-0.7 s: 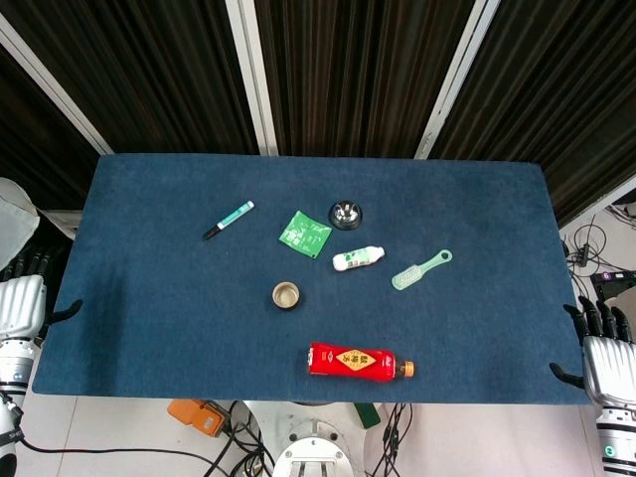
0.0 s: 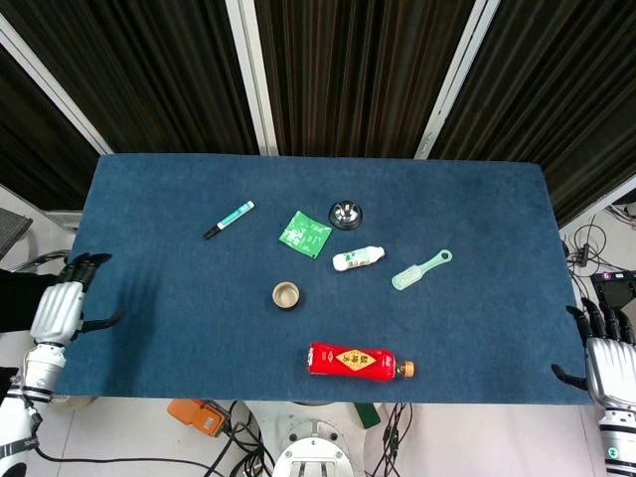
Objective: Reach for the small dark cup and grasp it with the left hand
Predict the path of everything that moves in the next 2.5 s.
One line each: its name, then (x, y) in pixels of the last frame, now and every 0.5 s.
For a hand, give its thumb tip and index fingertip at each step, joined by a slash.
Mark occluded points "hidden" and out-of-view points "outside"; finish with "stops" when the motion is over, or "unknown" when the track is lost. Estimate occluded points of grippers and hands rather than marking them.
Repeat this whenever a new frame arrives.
left robot hand: (122, 314)/(111, 256) (219, 335)/(222, 271) (264, 330)/(270, 274) (286, 325)/(294, 277) (296, 319)/(300, 282) (286, 313)/(295, 284)

